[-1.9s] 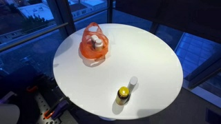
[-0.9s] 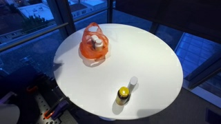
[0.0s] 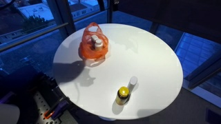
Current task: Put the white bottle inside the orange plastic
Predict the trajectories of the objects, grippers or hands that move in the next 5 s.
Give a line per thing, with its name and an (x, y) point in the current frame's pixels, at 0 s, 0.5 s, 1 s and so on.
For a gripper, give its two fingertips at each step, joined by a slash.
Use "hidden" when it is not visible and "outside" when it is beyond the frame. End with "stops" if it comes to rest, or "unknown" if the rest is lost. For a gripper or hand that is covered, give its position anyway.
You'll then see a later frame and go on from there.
gripper: (116, 12)/(104, 12) (129, 36)/(117, 32) (133, 45)/(121, 40) (134, 49)/(123, 43) (139, 60)/(128, 52) (142, 68)/(130, 59) (144, 76)/(132, 66) (143, 82)/(131, 71) (143, 83)/(130, 73) (141, 87)/(128, 76) (135, 86)/(128, 80)

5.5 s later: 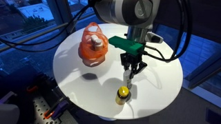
white bottle: (128, 80) (122, 65) (115, 52) (109, 47) (107, 46) (104, 44) (99, 37) (94, 34) (89, 36) (85, 38) (85, 41)
gripper: (131, 79)/(126, 75) (125, 63)/(121, 60) (118, 49)/(114, 47) (110, 42)/(105, 41) (110, 43)/(105, 42) (107, 41)/(103, 40) (102, 34)/(98, 33) (94, 29)/(90, 28) (89, 31)/(85, 30) (88, 34)/(83, 33) (87, 37)/(83, 37)

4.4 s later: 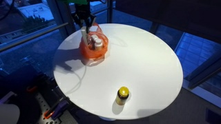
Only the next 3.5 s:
white bottle: (85, 37) (85, 40) (86, 42) (89, 43) stops
gripper: (88, 33)/(83, 32) (87, 37)/(83, 36) (88, 39)/(84, 38) (90, 39)/(86, 39) (93, 39)/(85, 38) (97, 36)/(85, 34) (102, 31)/(91, 28) (108, 25)/(96, 21)

